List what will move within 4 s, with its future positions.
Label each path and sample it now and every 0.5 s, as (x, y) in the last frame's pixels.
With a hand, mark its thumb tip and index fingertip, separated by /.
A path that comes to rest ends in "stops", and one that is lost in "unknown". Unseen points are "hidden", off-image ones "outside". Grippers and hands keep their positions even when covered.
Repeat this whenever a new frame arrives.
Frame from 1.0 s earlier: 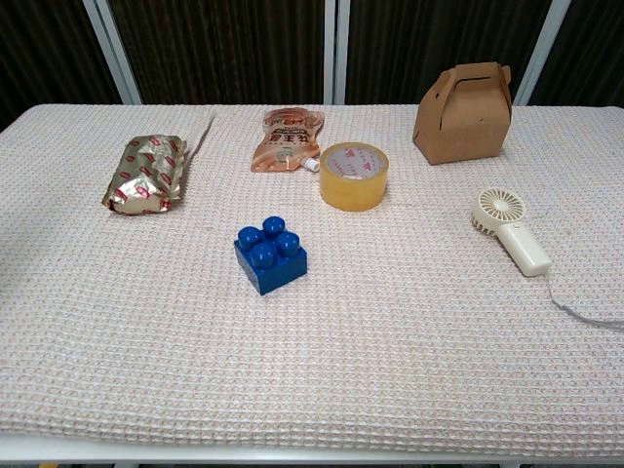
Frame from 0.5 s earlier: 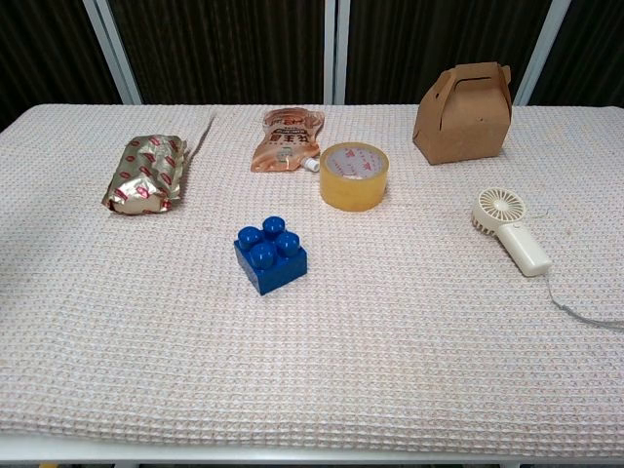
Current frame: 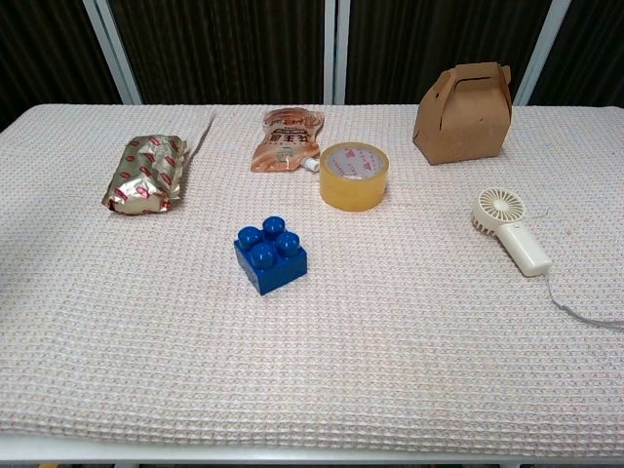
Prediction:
right robot hand: outside outside (622, 244)/(600, 198) (599, 248)/(546, 208) (573, 255)/(522, 219) (565, 260)/(514, 224) (561, 268)/(511, 227) (611, 190)/(561, 152) outside

